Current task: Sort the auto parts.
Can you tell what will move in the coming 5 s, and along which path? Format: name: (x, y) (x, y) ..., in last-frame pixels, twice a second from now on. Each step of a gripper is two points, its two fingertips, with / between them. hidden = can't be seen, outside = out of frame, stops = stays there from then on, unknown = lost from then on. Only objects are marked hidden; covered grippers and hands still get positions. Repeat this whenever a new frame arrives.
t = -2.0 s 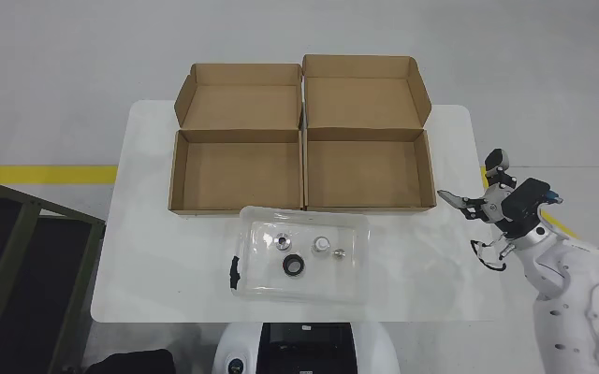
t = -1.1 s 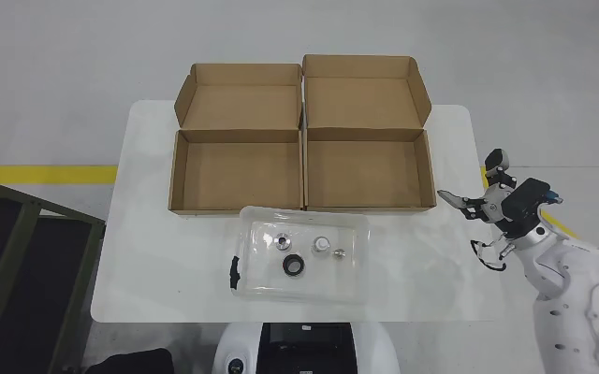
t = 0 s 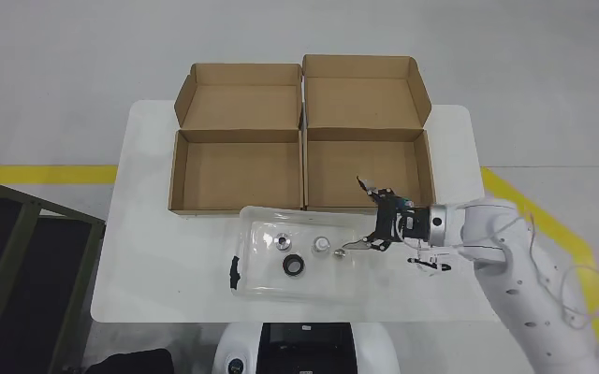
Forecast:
small clear spray bottle with white cap: (321, 246) (321, 246) (321, 246) (321, 246) (321, 246) (321, 245) (318, 240) (324, 212) (355, 200) (387, 188) (406, 178)
robot's right gripper: (344, 249)/(354, 181) (336, 276)/(336, 208) (328, 283)/(323, 217) (325, 283)/(319, 224) (317, 261)/(315, 231) (317, 254)/(315, 235) (313, 251)/(312, 229) (317, 225)/(317, 200) (351, 197)/(354, 167) (392, 186)/(396, 151) (407, 198)/(411, 161)

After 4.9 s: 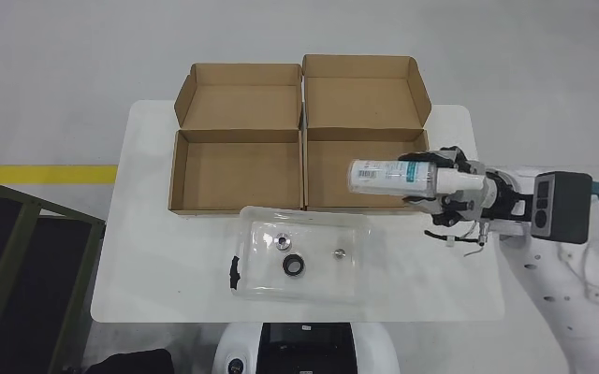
small clear spray bottle with white cap: (412, 179) (382, 175) (358, 171) (340, 165) (332, 163) stops
robot's right gripper: (408, 198)/(412, 160) (384, 191)/(387, 158) (343, 174)/(345, 150) (327, 172)/(330, 153) (326, 169)/(330, 154) (326, 166)/(332, 152) (323, 179)/(335, 144) (326, 190)/(337, 128) (333, 238)/(337, 169) (338, 272)/(336, 204) (338, 285)/(333, 220)

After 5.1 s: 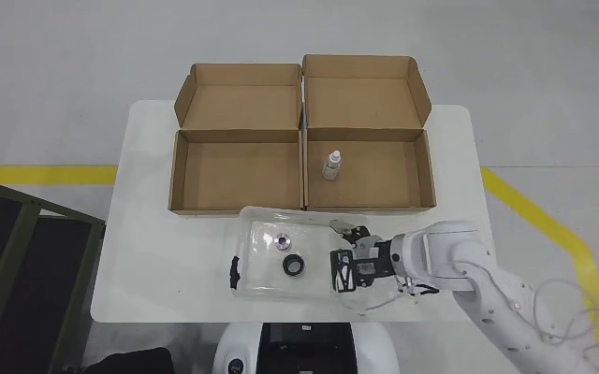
small metal fitting: hidden hidden (340, 254) (340, 254) (338, 253) (329, 243) (317, 221) (324, 183) (340, 167) (339, 172) (338, 176)
robot's right gripper: (339, 288)/(333, 223) (338, 282)/(335, 231) (338, 268)/(336, 235) (337, 266)/(334, 239) (336, 255)/(335, 246) (327, 248)/(326, 238) (307, 230)/(307, 218) (318, 188)/(322, 173) (342, 166)/(348, 148) (324, 168)/(328, 152) (334, 182)/(336, 169)

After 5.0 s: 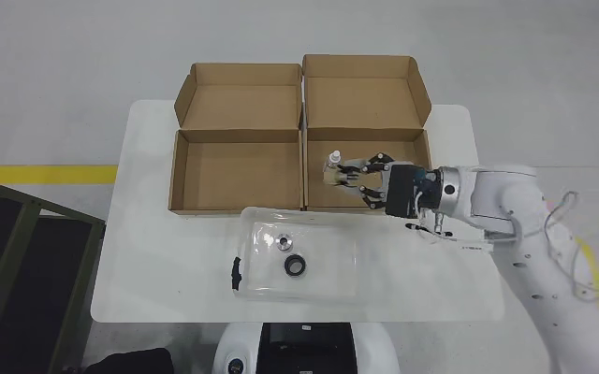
small metal fitting: (338, 176) (345, 175) (352, 174) (359, 173) hidden hidden hidden hidden (358, 172) stops
robot's right gripper: (334, 182)/(336, 169) (352, 176)/(354, 165) (355, 177)/(358, 168) (354, 174)/(356, 166) (354, 175)/(357, 168) (348, 181)/(355, 157) (349, 184)/(359, 148) (339, 223)/(342, 181) (323, 264)/(318, 223) (316, 281)/(307, 242) (310, 282)/(299, 241)

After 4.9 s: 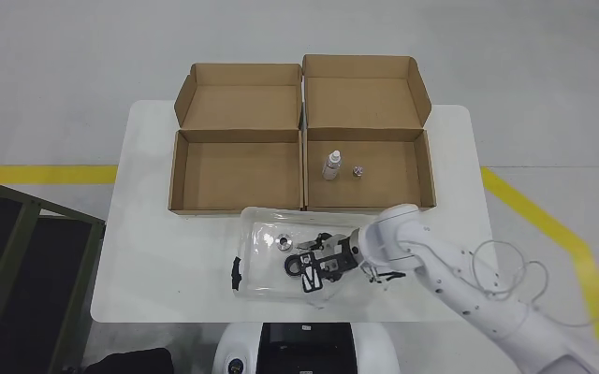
black hollow cylindrical part: (295, 266) (295, 266) (295, 266) (291, 265) (287, 264) (285, 253) (288, 224) (315, 183) (338, 162) (336, 164) (309, 178)
robot's right gripper: (312, 281)/(302, 242) (303, 281)/(293, 249) (299, 284)/(288, 250) (293, 282)/(284, 256) (290, 276)/(282, 249) (289, 268)/(281, 238) (288, 242)/(282, 207) (309, 203)/(310, 164) (329, 181)/(333, 141) (328, 183)/(332, 142) (304, 198)/(305, 160)

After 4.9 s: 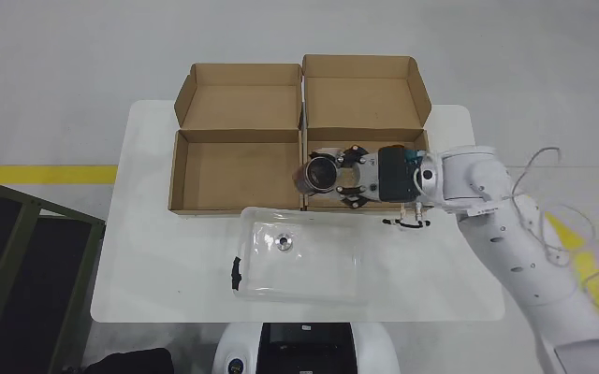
black hollow cylindrical part: (315, 176) (285, 185) (271, 181) (256, 177) (241, 173) (245, 179) (249, 183) stops
robot's right gripper: (310, 195)/(311, 156) (280, 203)/(280, 170) (259, 193)/(260, 164) (243, 186)/(246, 160) (238, 186)/(241, 162) (239, 193)/(242, 170) (240, 198)/(247, 151) (233, 184)/(235, 125) (250, 209)/(247, 144) (281, 243)/(280, 173) (290, 273)/(285, 207)

